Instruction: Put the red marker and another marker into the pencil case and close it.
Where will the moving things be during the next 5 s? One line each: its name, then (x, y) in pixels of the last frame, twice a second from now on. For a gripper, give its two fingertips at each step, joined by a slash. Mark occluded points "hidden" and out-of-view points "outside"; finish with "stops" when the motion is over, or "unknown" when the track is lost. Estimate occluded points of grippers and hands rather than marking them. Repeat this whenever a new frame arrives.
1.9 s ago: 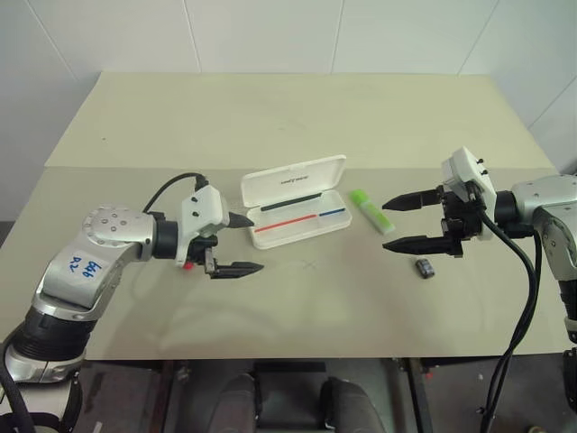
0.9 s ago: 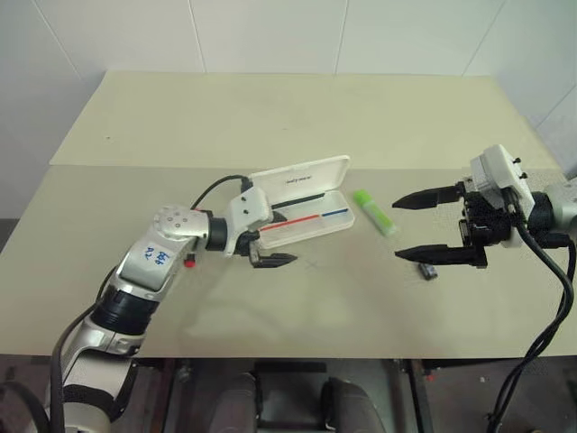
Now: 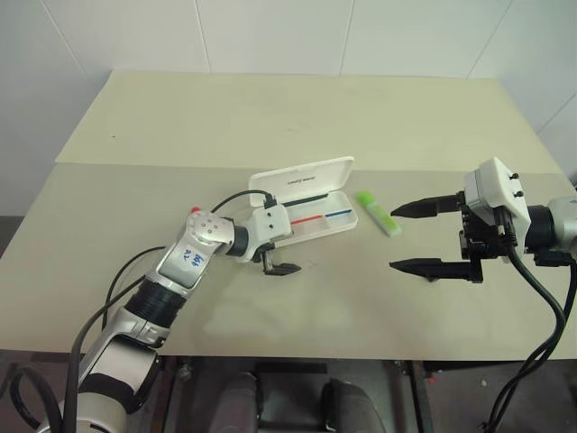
white pencil case: (299, 203) (303, 205) (306, 213) (319, 239) (320, 252) (316, 254) stops
left gripper: (294, 234)/(301, 269) (292, 238)/(297, 250) (291, 247)/(294, 254) (300, 273)/(302, 281) (302, 282)/(305, 303) (305, 272)/(312, 313) (267, 250)/(281, 300) (235, 244)/(250, 279) (208, 242)/(220, 258) (193, 238)/(204, 242) (200, 226)/(207, 231)
right gripper: (389, 214)/(389, 264) (391, 211)/(389, 261) (394, 209)/(392, 260) (409, 225)/(405, 268) (415, 223)/(411, 265) (413, 217)/(408, 256) (404, 210)/(402, 248) (395, 192)/(397, 236) (386, 172)/(392, 224) (382, 163)/(391, 220) (379, 177)/(388, 233)

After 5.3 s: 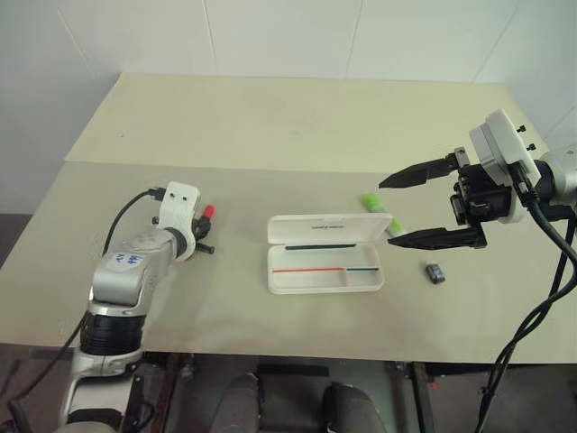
black marker with red cap: (199, 231) (208, 219) (274, 269) (315, 266) (312, 255) hidden hidden hidden (301, 251) stops
green highlighter: (374, 212) (374, 212) (374, 212) (374, 212) (374, 212) (374, 212) (374, 212) (374, 212) (371, 211) (367, 205) (372, 171)
left gripper: (204, 219)/(209, 225) (223, 214)/(225, 223) (289, 264)/(288, 274) (330, 264)/(328, 272) (339, 253)/(330, 275) (344, 248)/(336, 287) (311, 224)/(314, 265) (256, 185)/(273, 224) (224, 161)/(249, 199) stops
right gripper: (378, 186)/(387, 241) (383, 181)/(389, 235) (387, 181)/(392, 235) (389, 185)/(395, 239) (386, 188)/(392, 242) (394, 193)/(394, 240) (401, 197)/(393, 235) (403, 200)/(386, 228) (398, 203)/(376, 225) (385, 205)/(371, 218) (388, 179)/(376, 188)

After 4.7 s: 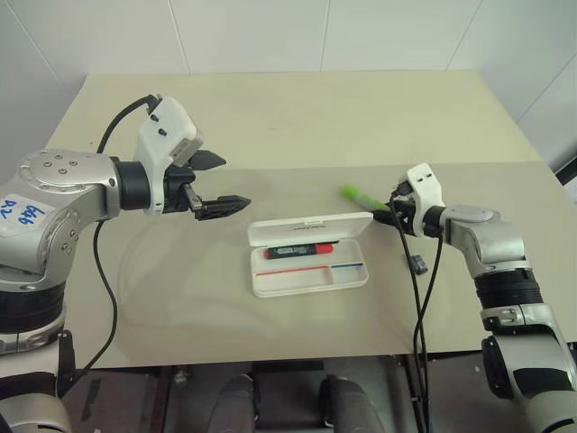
green highlighter: (367, 201) (375, 152) (336, 211) (303, 264) (302, 269) (300, 275) stops
small dark eraser: (417, 264) (417, 264) (417, 264) (417, 264) hidden hidden hidden (417, 264) (417, 264) (412, 264) (388, 264)
left gripper: (226, 161)/(252, 200) (227, 162)/(252, 201) (221, 189)/(238, 232) (211, 220)/(223, 264) (220, 219)/(231, 266) (229, 219)/(239, 267) (244, 206)/(252, 258) (281, 185)/(286, 239) (288, 184)/(292, 236) (285, 187)/(290, 239) (277, 183)/(283, 235)
right gripper: (381, 205)/(371, 214) (393, 162)/(379, 171) (357, 209)/(351, 227) (324, 253)/(325, 274) (334, 253)/(338, 284) (344, 253)/(352, 293) (376, 241)/(380, 286) (439, 245)/(417, 274) (439, 248)/(409, 266) (411, 256)/(401, 264) (383, 258)/(380, 265)

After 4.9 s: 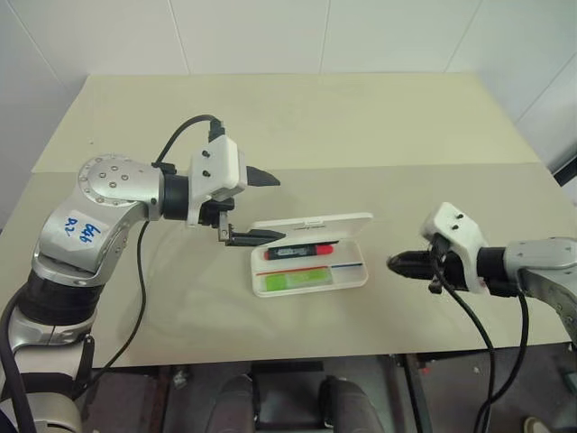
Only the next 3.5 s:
white pencil case: (311, 255) (311, 255) (311, 255) (311, 255) (311, 255) (311, 255) (314, 261) (316, 267)
small dark eraser: (396, 264) (355, 261) (352, 269) (349, 276) (349, 276) (349, 276) hidden hidden
left gripper: (280, 183)/(287, 235) (261, 183)/(270, 235) (259, 185)/(269, 236) (257, 177)/(269, 228) (256, 153)/(268, 193) (285, 189)/(285, 192) (289, 223)/(290, 227) (294, 257)/(296, 262)
right gripper: (391, 258)/(388, 265) (349, 256)/(347, 263) (347, 254)/(346, 279) (365, 238)/(365, 281) (424, 173)/(421, 227) (423, 161)/(419, 216) (411, 175)/(406, 228) (398, 189)/(393, 239)

